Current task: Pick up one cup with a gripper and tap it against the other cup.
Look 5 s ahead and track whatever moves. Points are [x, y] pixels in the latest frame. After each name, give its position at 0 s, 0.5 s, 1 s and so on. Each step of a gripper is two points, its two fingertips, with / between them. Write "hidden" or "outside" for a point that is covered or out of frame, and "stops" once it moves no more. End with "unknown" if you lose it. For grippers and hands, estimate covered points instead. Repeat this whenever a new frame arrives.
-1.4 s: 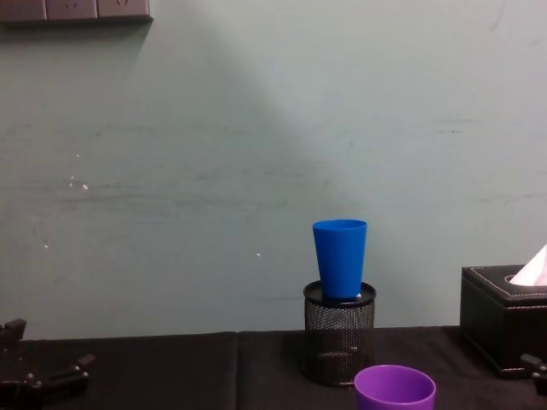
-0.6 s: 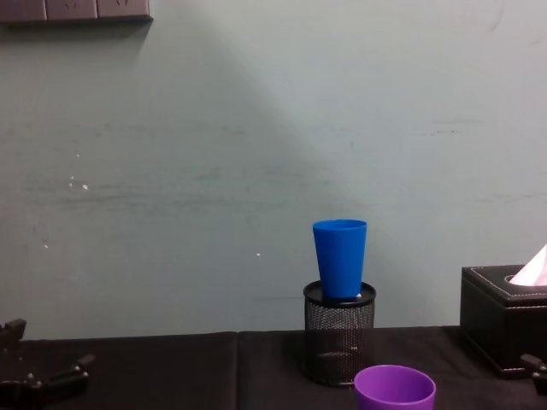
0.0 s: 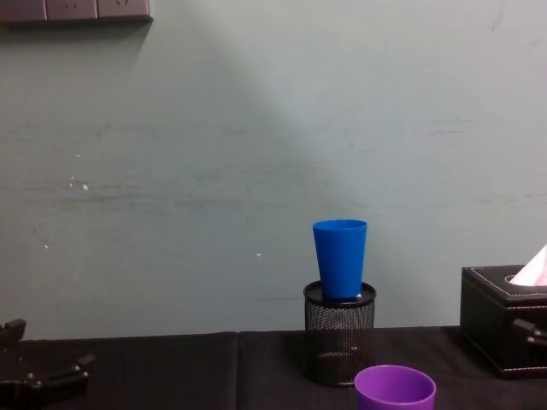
purple plastic cup: [394, 407] [394, 407] [394, 407] [394, 407] [394, 407] [394, 407] [394, 404] [383, 344] [377, 290] stops
robot's right gripper: [527, 336]/outside [493, 397]/[534, 349] outside/[473, 408] outside/[430, 388] outside/[404, 385] outside/[401, 385] outside/[399, 384] [359, 337]/[388, 316] [351, 276]/[380, 257] stops

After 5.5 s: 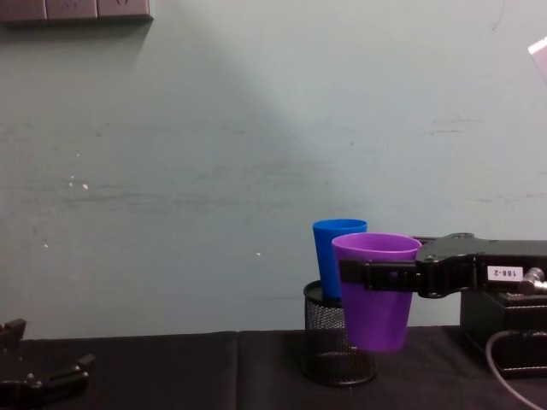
purple plastic cup: [376, 290] [376, 290] [376, 290] [376, 290] [376, 290] [375, 287] [374, 284] [373, 280] [365, 272] [356, 269] [354, 265]
robot's right gripper: [351, 276]/[379, 257] [350, 276]/[379, 257] [350, 276]/[379, 257] [351, 276]/[379, 257] [350, 276]/[379, 257] [351, 281]/[379, 261] [349, 283]/[380, 265] [350, 268]/[382, 253] [344, 261]/[376, 248] [334, 256]/[365, 244] [330, 251]/[361, 239]

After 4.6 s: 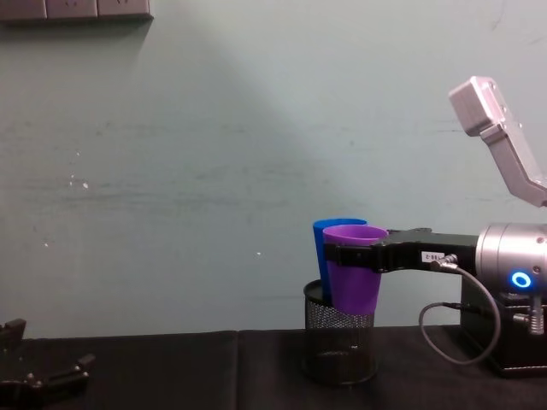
purple plastic cup: [355, 268] [354, 264] [353, 259] stops
robot's right gripper: [333, 256]/[364, 244] [330, 249]/[360, 237] [332, 243]/[362, 232] stops

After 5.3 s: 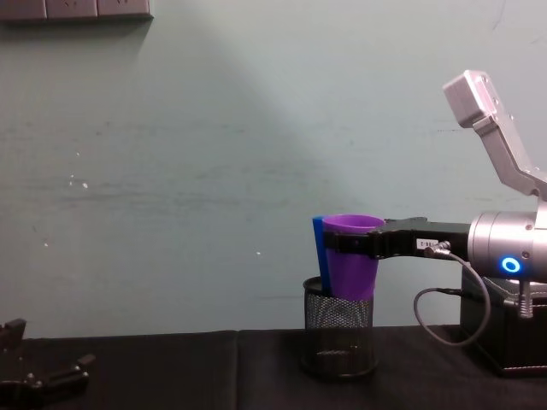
purple plastic cup: [353, 256] [353, 256] [350, 257] [352, 267] [353, 278] [368, 329] [382, 380] [388, 401] [388, 406] stops
robot's right gripper: [332, 243]/[362, 233] [332, 243]/[362, 233] [330, 244]/[360, 233] [324, 250]/[354, 236] [330, 264]/[359, 246] [347, 346]/[377, 319] [361, 404]/[391, 373] [364, 408]/[394, 378] outside/[400, 372] [356, 368]/[399, 328] [436, 313]/[500, 291]

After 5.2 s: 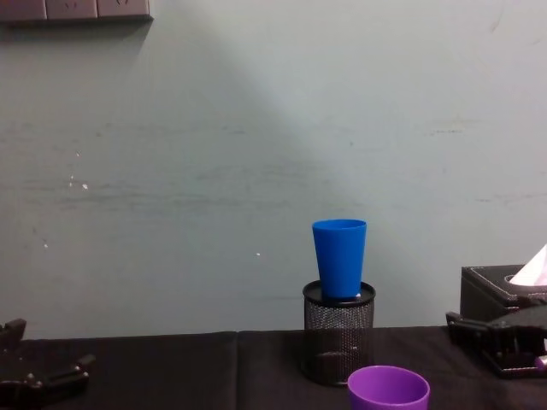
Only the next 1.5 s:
robot's right gripper: [458, 328]/[526, 308] [458, 338]/[527, 319] stops

